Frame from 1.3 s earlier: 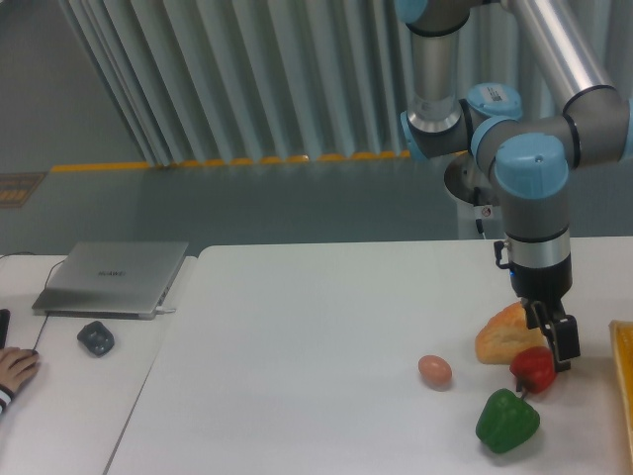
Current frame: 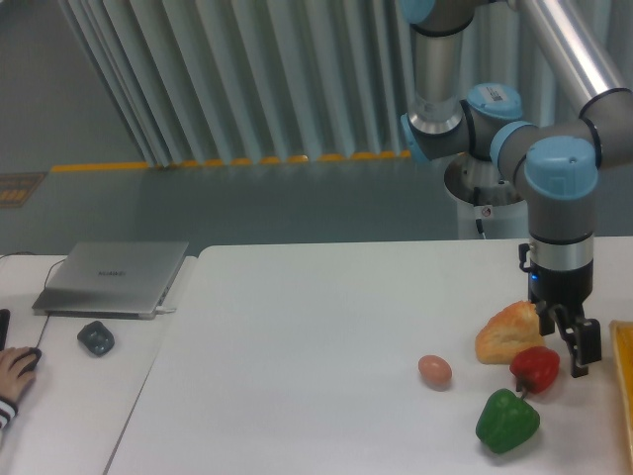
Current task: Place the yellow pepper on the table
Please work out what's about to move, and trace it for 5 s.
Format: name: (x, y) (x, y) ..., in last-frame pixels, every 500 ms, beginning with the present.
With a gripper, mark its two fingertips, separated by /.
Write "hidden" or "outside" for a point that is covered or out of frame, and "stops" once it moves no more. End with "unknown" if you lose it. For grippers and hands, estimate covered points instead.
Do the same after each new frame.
yellow bell pepper: hidden hidden hidden hidden hidden hidden hidden hidden (613, 323) (574, 336) (569, 364)
gripper: (584, 374)/(550, 338) outside/(613, 343) outside outside outside outside outside outside (631, 331)/(625, 308) (574, 343)/(560, 322) (581, 378)/(563, 358)

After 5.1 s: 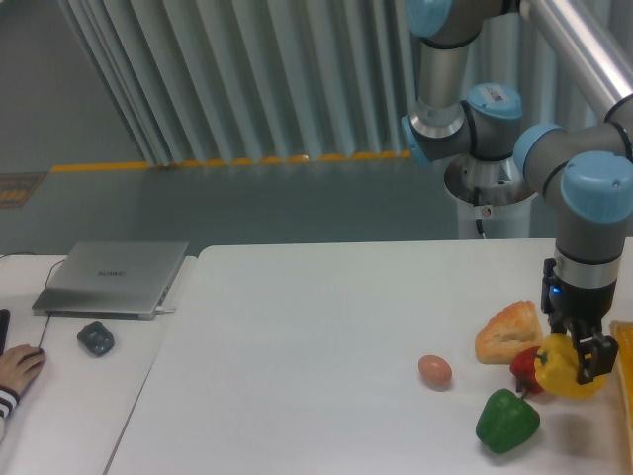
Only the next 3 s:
yellow bell pepper: (569, 367) (579, 378) (573, 382) (568, 383) (572, 401) (573, 406) (573, 406)
gripper: (583, 379)/(565, 359) (595, 387)/(575, 368) (590, 396)/(568, 371) (584, 398)/(559, 370) (592, 402)/(555, 361) (599, 392)/(561, 352) (626, 365)/(597, 322)

